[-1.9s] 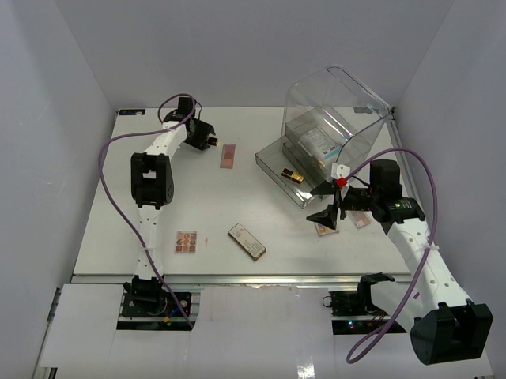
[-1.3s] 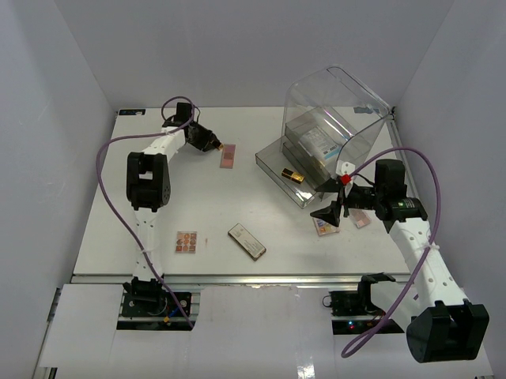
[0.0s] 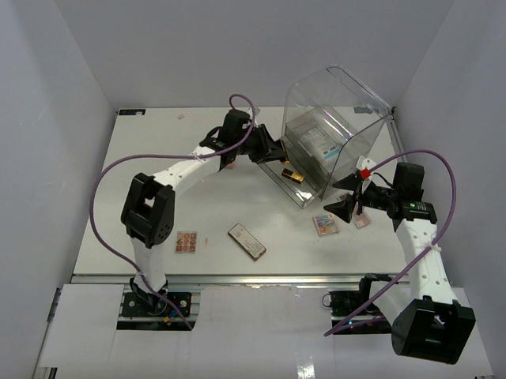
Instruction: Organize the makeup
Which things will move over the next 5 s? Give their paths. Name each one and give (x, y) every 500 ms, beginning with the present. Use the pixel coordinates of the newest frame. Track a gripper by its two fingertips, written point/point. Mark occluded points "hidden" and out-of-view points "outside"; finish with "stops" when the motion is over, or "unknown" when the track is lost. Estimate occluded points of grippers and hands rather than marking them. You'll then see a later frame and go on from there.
black and gold lipstick: (284, 152) (291, 159) (293, 161) (293, 161) hidden hidden hidden hidden hidden hidden hidden
black and gold lipstick: (293, 175) (293, 175) (293, 175) (295, 173) (304, 166) hidden hidden hidden hidden hidden hidden
smoky clear drawer: (293, 171) (293, 171) (293, 171) (296, 169) (305, 161) (317, 152) (322, 149) stops
smoky clear drawer: (316, 162) (316, 162) (316, 162) hidden hidden (319, 159) (319, 159) (319, 159) (319, 159) (319, 159) (303, 173)
robot's left gripper: (280, 157)/(285, 154) (286, 157)/(302, 148) (239, 141)/(256, 138) (189, 175)/(211, 175) (183, 171)/(205, 171) (185, 170)/(207, 171) (225, 180)/(239, 181) (284, 184)/(294, 179) (301, 169)/(308, 164) (305, 165)/(306, 164) (282, 182)/(283, 181)
robot's right gripper: (323, 206)/(333, 185) (324, 207)/(333, 186) (317, 218)/(322, 196) (268, 211)/(269, 206) (272, 196)/(282, 181) (285, 173)/(302, 159) (287, 198)/(296, 172) (318, 198)/(336, 175) (324, 195)/(344, 172) stops

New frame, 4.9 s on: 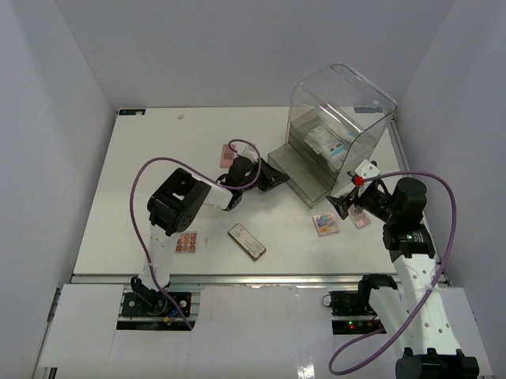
brown-toned eyeshadow palette: (354, 211) (354, 211) (354, 211) (354, 211) (354, 211) (354, 211) (354, 211) (351, 214) (328, 214) (303, 199) (294, 174)
robot's left gripper: (288, 178)/(289, 177) (276, 189)/(280, 185) (250, 171)/(262, 168) (201, 158)/(223, 169) (194, 171)/(218, 182) (194, 172)/(217, 183) (193, 172)/(217, 183) (193, 172)/(216, 182) (193, 172)/(216, 183) (195, 175)/(218, 184) (196, 179)/(219, 186)
robot's right gripper: (326, 195)/(347, 173) (329, 197)/(348, 176) (339, 204)/(355, 182) (355, 234)/(369, 215) (354, 228)/(369, 211) (354, 223)/(369, 207) (351, 223)/(365, 208) (352, 225)/(362, 214) (351, 227)/(359, 213) (308, 218)/(312, 202) (299, 183)/(308, 170)

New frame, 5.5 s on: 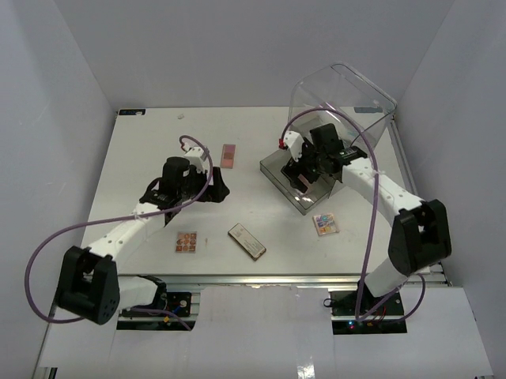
pink blush palette: (228, 156) (228, 156) (228, 156) (234, 155) (249, 150) (274, 156) (295, 171) stops
robot's left gripper: (207, 187)/(228, 190) (218, 163)/(239, 161) (218, 156)/(237, 157) (222, 158)/(233, 159) (244, 149)/(255, 147) (281, 165)/(291, 161) (287, 156)/(300, 151) (261, 161)/(281, 160) (202, 175)/(226, 184) (193, 182)/(217, 191) (192, 182)/(216, 191)
robot's right gripper: (291, 186)/(304, 166) (301, 213)/(308, 190) (303, 211)/(309, 186) (305, 210)/(312, 185) (309, 207)/(318, 183) (314, 205)/(323, 182) (315, 204)/(325, 181) (319, 211)/(329, 188) (333, 242)/(332, 215) (334, 236)/(328, 212) (330, 235)/(326, 212)

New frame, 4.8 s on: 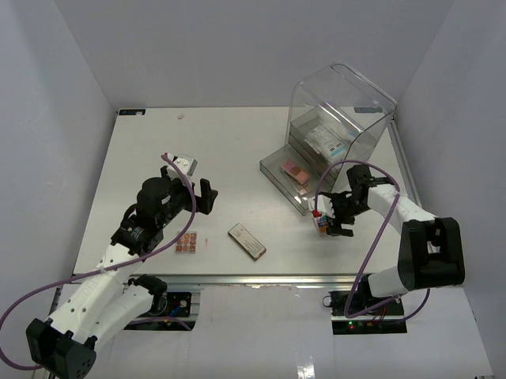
multicolor eyeshadow palette: (326, 224) (326, 224) (325, 225) (318, 221) (302, 193) (300, 179) (305, 191) (307, 196) stops
robot's left gripper: (192, 182)/(217, 191) (192, 182)/(216, 191) (191, 181)/(216, 190) (191, 181)/(215, 190) (191, 183)/(216, 191) (192, 183)/(216, 191) (192, 184)/(216, 191) (201, 202)/(223, 200) (228, 241)/(250, 227) (234, 245)/(255, 231) (238, 245)/(253, 235)
robot's right gripper: (331, 235)/(326, 211) (329, 234)/(324, 212) (327, 234)/(323, 214) (322, 235)/(318, 215) (294, 191)/(301, 172) (297, 182)/(311, 167) (298, 191)/(315, 174) (301, 198)/(315, 177) (309, 208)/(322, 187) (310, 206)/(324, 184) (311, 205)/(325, 184)

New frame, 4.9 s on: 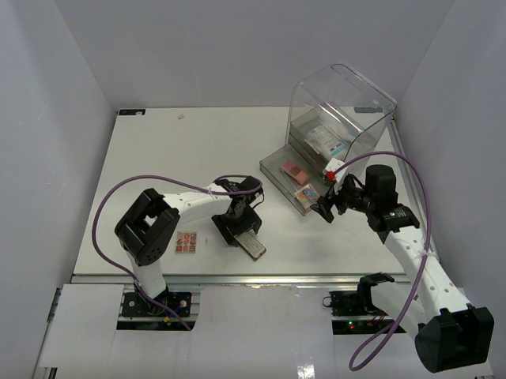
long beige makeup case: (247, 242) (250, 237) (276, 180) (289, 163) (299, 163) stops
robot's left gripper: (237, 245)/(255, 233) (239, 242)/(254, 234) (270, 177)/(285, 170) (281, 160)/(293, 152) (287, 160)/(305, 147) (269, 162)/(290, 152) (178, 214)/(195, 196) (175, 249)/(189, 227) (179, 251)/(190, 228) stops

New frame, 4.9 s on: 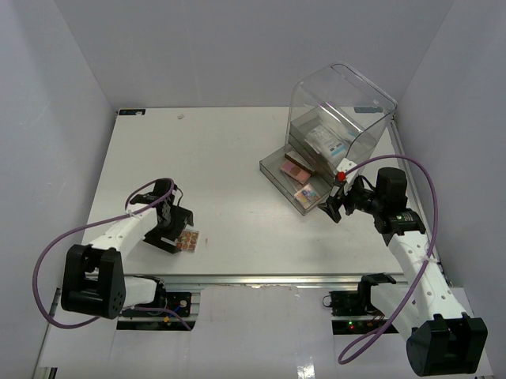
smoky clear drawer: (297, 179) (297, 179) (297, 179) (297, 179) (297, 179) (297, 179) (297, 179) (298, 179) (299, 176) (320, 159) (320, 159)
orange nine-pan palette: (187, 240) (190, 235) (193, 230) (245, 189) (277, 171) (289, 181) (291, 184) (291, 184) hidden hidden hidden
robot's left gripper: (179, 249)/(191, 226) (180, 251)/(192, 229) (187, 240)/(197, 220) (230, 198)/(243, 182) (275, 173)/(290, 162) (279, 176)/(297, 163) (263, 157)/(283, 152) (190, 188)/(213, 189) (181, 181)/(206, 183) stops
robot's right gripper: (318, 204)/(333, 183) (318, 204)/(333, 183) (318, 204)/(333, 183) (319, 204)/(334, 183) (320, 203)/(336, 183) (320, 203)/(336, 182) (317, 209)/(330, 187) (279, 221)/(280, 218) (275, 202)/(284, 192) (293, 186)/(311, 171) (283, 195)/(293, 172)

